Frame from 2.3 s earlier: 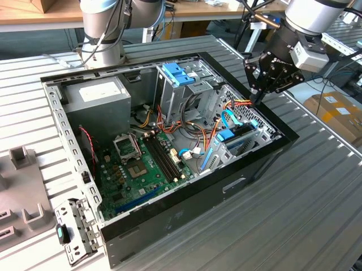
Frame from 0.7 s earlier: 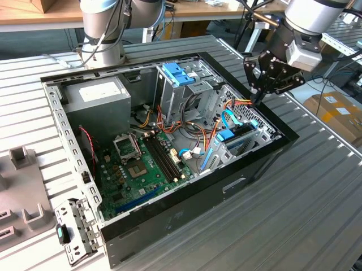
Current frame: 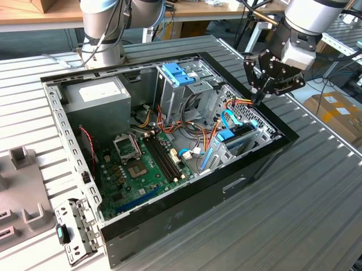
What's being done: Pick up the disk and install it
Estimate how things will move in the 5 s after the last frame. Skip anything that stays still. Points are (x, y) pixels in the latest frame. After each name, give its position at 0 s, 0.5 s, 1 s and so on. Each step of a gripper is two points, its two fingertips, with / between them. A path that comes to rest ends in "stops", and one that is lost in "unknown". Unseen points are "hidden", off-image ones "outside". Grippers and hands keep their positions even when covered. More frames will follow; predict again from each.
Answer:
gripper: (255, 99)/(258, 100) (255, 99)/(258, 100) (256, 99)/(258, 100) (256, 99)/(259, 100) (256, 99)/(259, 101) (257, 99)/(259, 101) (257, 100)/(259, 101) (253, 101)/(256, 102) (252, 102)/(254, 104) stops

